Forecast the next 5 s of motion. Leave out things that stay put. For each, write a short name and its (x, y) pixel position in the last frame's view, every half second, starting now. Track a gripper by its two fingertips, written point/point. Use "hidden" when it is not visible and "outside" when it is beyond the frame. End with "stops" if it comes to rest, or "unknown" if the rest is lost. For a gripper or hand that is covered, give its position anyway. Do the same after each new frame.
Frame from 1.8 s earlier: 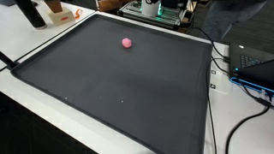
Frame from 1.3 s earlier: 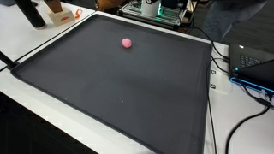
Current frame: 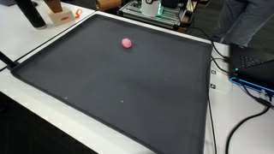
wooden hand roller: (107, 3) (107, 3) (107, 3) (108, 8) (108, 16) (106, 19) (103, 22) (101, 25) (101, 27) (101, 28) (102, 29)
gripper: outside outside outside outside outside (89, 5)/(95, 0) (86, 10)/(92, 5) (85, 11)/(90, 7) (85, 12)/(91, 8) (84, 14)/(91, 10) (84, 12)/(92, 10)

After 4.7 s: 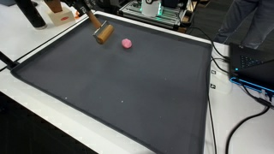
wooden hand roller: (101, 29) (102, 29) (111, 31) (114, 30) (117, 29) (122, 27) (133, 24) (136, 25) (139, 28) (145, 33) (150, 36)
gripper: (84, 14)/(91, 10) (86, 11)/(95, 9) (97, 10)/(107, 10) (102, 8)/(113, 9) (103, 8)/(113, 9) (116, 1)/(127, 5) outside/(145, 5) (142, 5)/(151, 13) (142, 5)/(151, 13) (153, 13)/(161, 22) (159, 19)/(165, 28)

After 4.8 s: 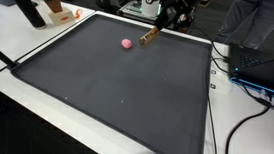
wooden hand roller: (149, 36) (150, 36) (149, 37) (149, 39) (147, 40) (146, 41) (143, 41) (136, 37) (128, 33) (124, 29) (123, 26)
gripper: (158, 17)/(165, 27) (161, 20)/(166, 30) (161, 23)/(166, 33) (160, 25)/(164, 35) (158, 25)/(162, 36) (155, 25)/(159, 36) (147, 25)/(152, 36) (135, 22)/(140, 31) (124, 14)/(131, 22) (122, 9)/(130, 16) (122, 9)/(129, 16)

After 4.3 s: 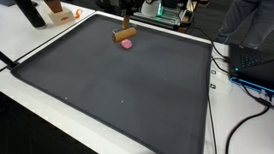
wooden hand roller: (125, 31) (124, 27) (123, 24) (122, 20) (125, 10) (125, 10) (129, 14) (134, 26) (135, 36) (134, 39) (132, 39)
gripper: (122, 8)/(129, 15) (122, 10)/(130, 17) (119, 4)/(128, 11) outside outside outside outside (129, 6)/(140, 7) (131, 18)/(141, 19) (129, 22)/(139, 23) (128, 23)/(137, 23)

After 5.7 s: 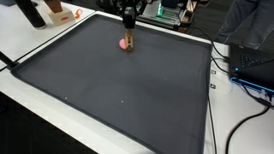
wooden hand roller: (129, 40) (127, 41) (126, 41) (124, 41) (122, 41) (118, 41) (112, 40) (106, 40) (110, 40) (115, 41) (119, 42)
pink dough: (124, 44) (123, 44) (122, 44) (121, 44) (120, 44) (118, 44) (115, 42) (109, 41) (113, 42) (117, 43) (118, 44)
gripper: (124, 23)/(133, 23) (122, 24)/(132, 25) (120, 24)/(130, 25) (118, 24)/(128, 25) (116, 24)/(125, 25) (112, 23)/(122, 25) (106, 22)/(115, 24) (99, 22)/(108, 24) (102, 24)/(112, 25) (109, 25)/(119, 25) (112, 26)/(121, 26)

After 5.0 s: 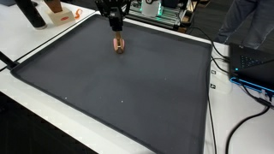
wooden hand roller: (119, 42) (120, 43) (123, 45) (124, 46) (125, 49) (126, 51) (124, 49) (122, 46) (120, 41) (117, 34) (114, 27)
pink dough: (118, 44) (119, 45) (120, 46) (121, 48) (123, 50) (125, 53) (124, 52) (122, 50) stops
gripper: (112, 26)/(121, 26) (114, 27)/(124, 26) (116, 29)/(126, 28) (118, 30)/(128, 29) (119, 32)/(129, 31) (121, 33)/(131, 32) (118, 33)/(129, 32) (115, 28)/(125, 27) (114, 24)/(123, 24) (111, 18)/(121, 18) (108, 7)/(118, 7)

